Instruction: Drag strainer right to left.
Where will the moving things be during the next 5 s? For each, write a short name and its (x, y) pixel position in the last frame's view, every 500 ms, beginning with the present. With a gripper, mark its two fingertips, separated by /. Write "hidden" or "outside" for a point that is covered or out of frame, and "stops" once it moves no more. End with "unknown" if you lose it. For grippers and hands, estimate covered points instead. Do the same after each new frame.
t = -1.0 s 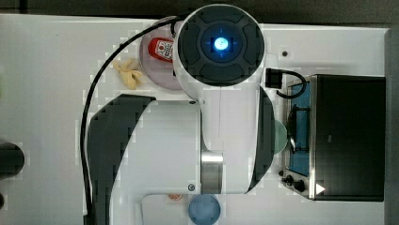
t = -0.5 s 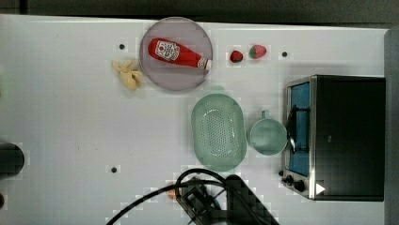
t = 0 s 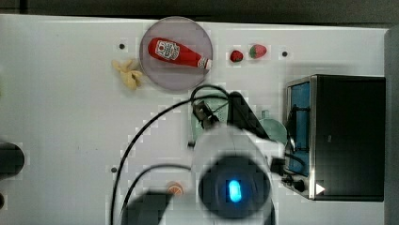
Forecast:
green oval strainer: (219, 132) (219, 132) (218, 132) (210, 134) (199, 133) (181, 134) (160, 135) (139, 136) (120, 136) (102, 136) (83, 136)
gripper: (229, 149)/(207, 116) (219, 156)/(215, 129) (212, 148)/(209, 123) (198, 153)/(196, 128) (182, 151)/(179, 126) (164, 152)/(164, 127) (135, 153)/(135, 128) (121, 149)/(123, 125) (104, 145)/(106, 121) (84, 149)/(83, 124) (67, 150)/(66, 124)

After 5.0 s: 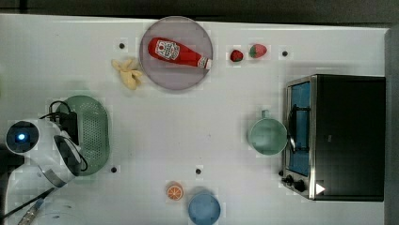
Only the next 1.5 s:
gripper: (67, 150)/(66, 125) (79, 151)/(78, 125) (102, 130)/(93, 98) (243, 127)/(224, 85)

